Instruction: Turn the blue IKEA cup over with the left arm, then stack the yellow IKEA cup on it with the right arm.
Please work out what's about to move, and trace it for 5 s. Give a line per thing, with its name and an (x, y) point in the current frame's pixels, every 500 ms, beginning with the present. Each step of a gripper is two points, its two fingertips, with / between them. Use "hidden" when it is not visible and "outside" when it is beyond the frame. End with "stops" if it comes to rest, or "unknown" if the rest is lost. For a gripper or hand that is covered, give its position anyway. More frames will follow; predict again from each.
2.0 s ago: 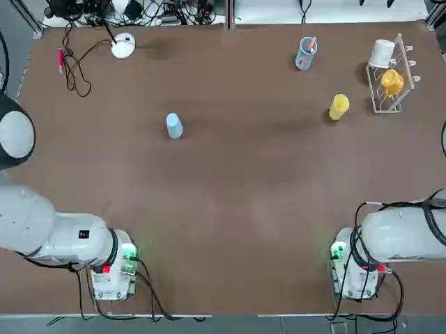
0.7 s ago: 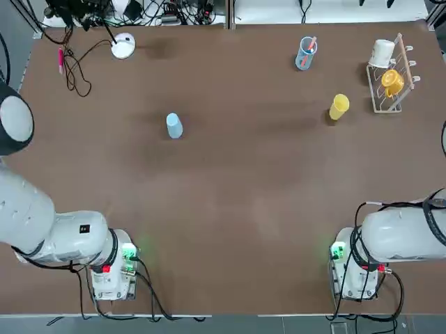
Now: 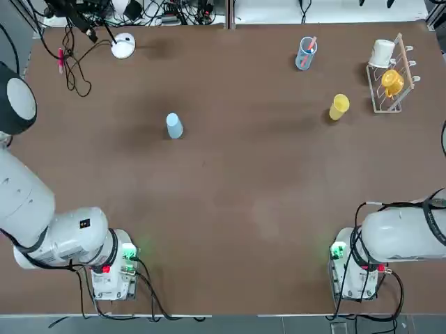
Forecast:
left gripper: (98, 37)/(95, 43) (109, 57)/(104, 67) (132, 81)/(124, 94) (153, 92)/(146, 110) (163, 106)/(155, 124) (170, 110)/(161, 130) (175, 114)/(167, 136) (179, 117)/(171, 139) (179, 118)/(172, 138) (180, 119)/(173, 138) (180, 116)/(173, 134)
right gripper: (361, 6)/(389, 8) (361, 6)/(389, 8) (361, 7)/(389, 9) (361, 7)/(389, 9) (361, 7)/(389, 9) (361, 7)/(389, 9) (361, 8)/(389, 10) (358, 12)/(385, 14) (351, 19)/(377, 20) (345, 26)/(368, 26) (343, 36)/(365, 35)

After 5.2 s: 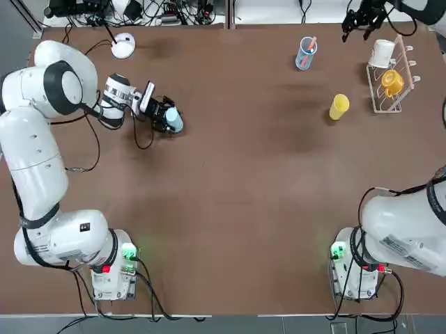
light blue plastic cup: (174, 120) (169, 94) (170, 75) (191, 77) hidden hidden hidden (216, 94) (223, 99) (230, 103) (234, 110)
yellow plastic cup: (339, 107) (339, 107) (339, 107) (339, 107) (339, 107) (339, 107) (339, 107) (340, 105) (340, 101) (337, 95) (335, 89)
left gripper: (180, 113)/(174, 131) (174, 86)/(170, 105) (174, 68)/(170, 87) (192, 69)/(189, 89) (201, 72)/(198, 90) (209, 75)/(203, 92) (215, 79)/(208, 95) (220, 89)/(209, 104) (231, 94)/(215, 106) (240, 99)/(223, 109) (244, 105)/(227, 116)
right gripper: (344, 42)/(365, 40) (352, 59)/(372, 58) (346, 77)/(365, 75) (346, 89)/(365, 87) (345, 95)/(360, 94) (343, 101)/(354, 100) (341, 104)/(349, 105) (343, 101)/(348, 104) (344, 97)/(348, 101) (340, 90)/(345, 94) (339, 84)/(344, 88)

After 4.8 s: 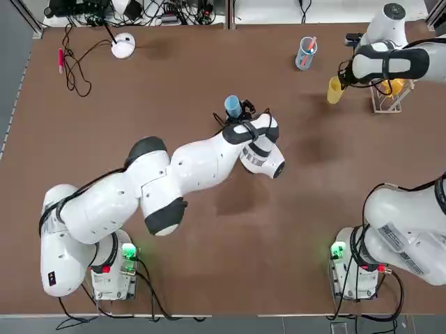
light blue plastic cup: (233, 108) (236, 113) (237, 114) stops
yellow plastic cup: (335, 90) (335, 89) (332, 84) (329, 79) (323, 67) (315, 63) (293, 63) (267, 64) (252, 77) (247, 86) (244, 94)
left gripper: (243, 104)/(226, 114) (245, 108)/(229, 119) (245, 106)/(228, 120) (244, 104)/(227, 120) (246, 95)/(225, 116) (238, 77)/(218, 98) (207, 55)/(195, 73) (169, 32)/(168, 45) (131, 14)/(137, 26) outside outside
right gripper: (339, 85)/(344, 88) (339, 83)/(344, 87) (336, 78)/(340, 82) (332, 73)/(337, 78) (328, 61)/(332, 65) (320, 58)/(324, 62) (297, 58)/(301, 62) (271, 59)/(275, 63) (256, 73)/(260, 77) (251, 82)/(255, 86) (248, 90)/(252, 93)

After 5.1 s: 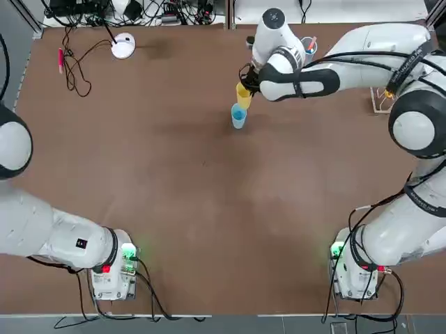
yellow plastic cup: (244, 95) (244, 100) (243, 100) (239, 105) (238, 107) stops
right gripper: (247, 91)/(252, 95) (248, 95)/(252, 98) (247, 94)/(252, 97) (242, 93)/(257, 95) (251, 86)/(269, 86) (269, 77)/(286, 76) (286, 67)/(304, 66) (314, 53)/(334, 47) (333, 35)/(356, 31) (358, 14)/(384, 13) (368, 10)/(395, 10)

